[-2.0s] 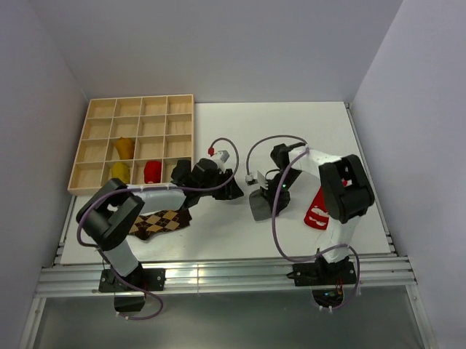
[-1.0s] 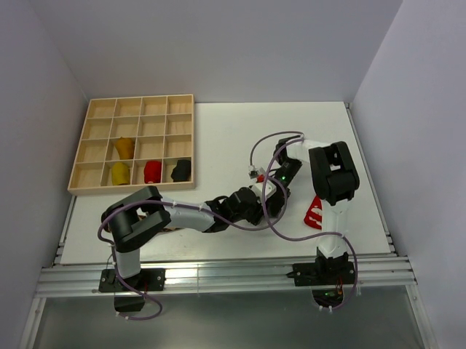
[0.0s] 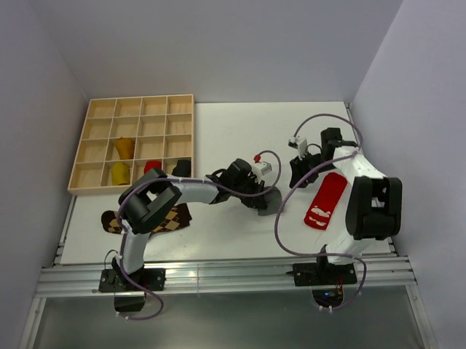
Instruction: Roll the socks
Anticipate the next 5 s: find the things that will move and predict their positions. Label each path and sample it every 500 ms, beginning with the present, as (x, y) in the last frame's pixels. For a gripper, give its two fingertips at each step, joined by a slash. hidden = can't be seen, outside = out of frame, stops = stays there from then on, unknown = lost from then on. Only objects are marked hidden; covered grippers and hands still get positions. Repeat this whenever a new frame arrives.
robot's left gripper: (266, 207)/(266, 207) (264, 206)/(264, 206) (264, 206)/(264, 206) (264, 206)/(265, 206) (261, 207)/(263, 206) (247, 200)/(251, 199) (262, 196)/(270, 202) (261, 196)/(268, 203) (263, 201)/(266, 204) (265, 204)/(265, 204) (257, 207)/(257, 207)
robot's right gripper: (289, 186)/(294, 181) (288, 207)/(293, 193) (277, 215)/(277, 199) (275, 210)/(275, 204) (274, 207)/(274, 206) (276, 206)/(276, 205) (275, 205)/(275, 205) (275, 205)/(275, 205) (276, 204)/(276, 204) (280, 194)/(284, 191) (296, 189)/(301, 183)

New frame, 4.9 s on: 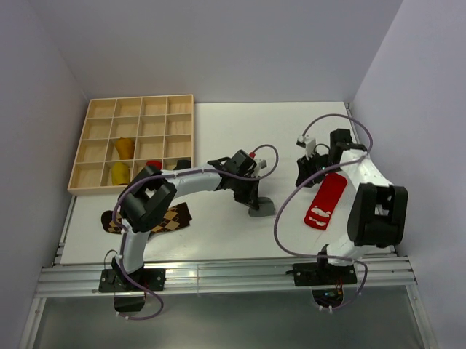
gray socks: (262, 207) (261, 206) (260, 206) (259, 206) (259, 205) (260, 203) (262, 202) (264, 202) (265, 202) (267, 202) (271, 199)
robot's left gripper: (258, 208)/(258, 208) (254, 207)/(254, 207) (254, 206)/(254, 206) (254, 206)/(254, 206) (253, 207)/(254, 206) (246, 200)/(251, 198) (243, 187)/(252, 189) (258, 192)/(267, 198) (254, 195)/(262, 201) (262, 197)/(262, 197) (265, 195)/(265, 195)
robot's right gripper: (296, 185)/(301, 180) (283, 205)/(287, 193) (269, 215)/(268, 200) (264, 215)/(263, 202) (263, 209)/(262, 204) (268, 205)/(268, 202) (267, 205)/(268, 203) (268, 206)/(269, 205) (270, 206)/(271, 205) (271, 206)/(272, 204) (276, 199)/(281, 195)

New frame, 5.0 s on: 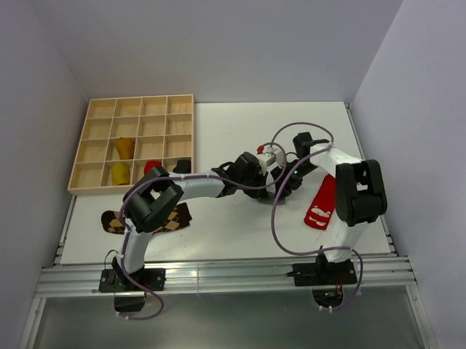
robot's left gripper: (265, 195)/(265, 195) (266, 195)/(266, 195) (266, 196)/(266, 196) (267, 196)/(267, 196) (268, 197)/(268, 197) (267, 198)/(267, 198) (254, 198)/(258, 199) (231, 195)/(240, 198) (252, 198)/(263, 208) (255, 195)/(263, 207) (264, 198)/(270, 210)
robot's right gripper: (277, 198)/(282, 194) (293, 187)/(299, 180) (290, 206)/(294, 192) (282, 206)/(283, 191) (279, 208)/(279, 195) (279, 202)/(279, 198) (273, 204)/(273, 200) (274, 203)/(274, 199) (274, 204)/(274, 200) (277, 207)/(277, 204) (281, 209)/(280, 207)

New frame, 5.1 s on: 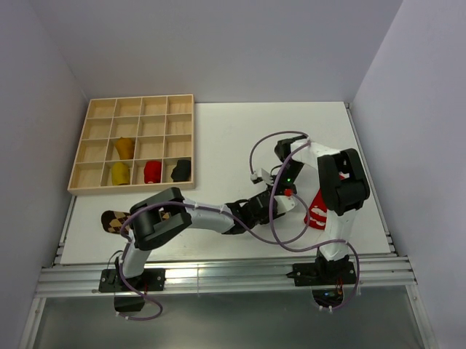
gray socks: hidden hidden hidden (276, 199) (253, 185) hidden hidden hidden (151, 151) hidden (150, 149)
robot's left gripper: (265, 199)/(271, 210) (269, 206)/(274, 214) (273, 210)/(273, 210) (270, 206)/(271, 207) (248, 194)/(248, 194) (200, 146)/(201, 146) (143, 136)/(143, 136) (147, 153)/(148, 153) (152, 156)/(152, 156) (147, 157)/(156, 155) (145, 148)/(160, 144)
robot's right gripper: (282, 210)/(282, 207) (284, 212)/(284, 210) (284, 212)/(284, 210) (284, 195)/(285, 190) (292, 176)/(296, 171) (298, 167)/(302, 162) (298, 164)/(302, 159) (301, 169)/(305, 164) (302, 173)/(306, 168) stops

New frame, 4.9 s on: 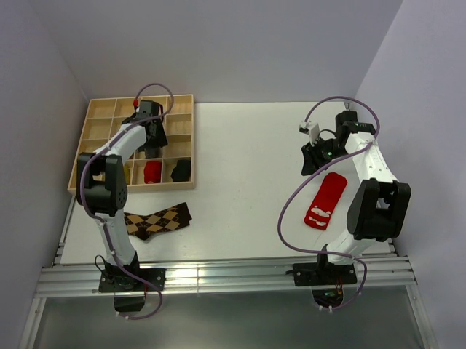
brown argyle socks: (149, 221) (149, 221) (149, 221) (173, 217) (203, 213) (232, 209) (229, 205) (220, 203) (219, 199) (232, 198) (247, 197)
robot's left gripper: (145, 150)/(160, 146) (152, 152)/(160, 149) (172, 205)/(173, 205) (180, 208)/(180, 208) (267, 212)/(267, 212) (259, 218)/(260, 218) (242, 214)/(250, 215) (213, 190)/(220, 189) (206, 180)/(208, 179) (240, 178)/(244, 178) (248, 175)/(258, 177)
robot's right gripper: (302, 174)/(307, 169) (302, 173)/(307, 168) (302, 172)/(306, 167) (304, 174)/(308, 169) (310, 172)/(315, 167) (313, 173)/(318, 169) (313, 178)/(318, 173) (312, 179)/(317, 174) (312, 181)/(316, 177) (311, 184)/(315, 179) (308, 185)/(312, 177)

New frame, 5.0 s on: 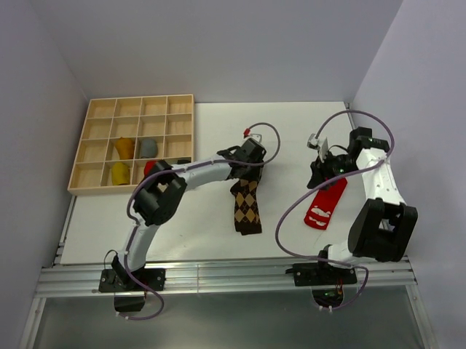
robot's left gripper: (246, 174)/(256, 175) (224, 134)/(237, 132) (201, 133)/(213, 128) (191, 131)/(204, 126) (191, 134)/(203, 129) (192, 138)/(204, 134) (196, 144)/(208, 141) (203, 159)/(210, 158) (234, 189)/(240, 192) (242, 213)/(250, 219) (244, 212)/(250, 217)
robot's right gripper: (307, 186)/(311, 178) (287, 208)/(287, 195) (269, 229)/(265, 216) (252, 229)/(249, 218) (252, 232)/(249, 221) (252, 233)/(249, 223) (249, 232)/(248, 228) (255, 223)/(254, 222) (254, 223)/(254, 222) (254, 219)/(254, 219) (254, 218)/(255, 218)

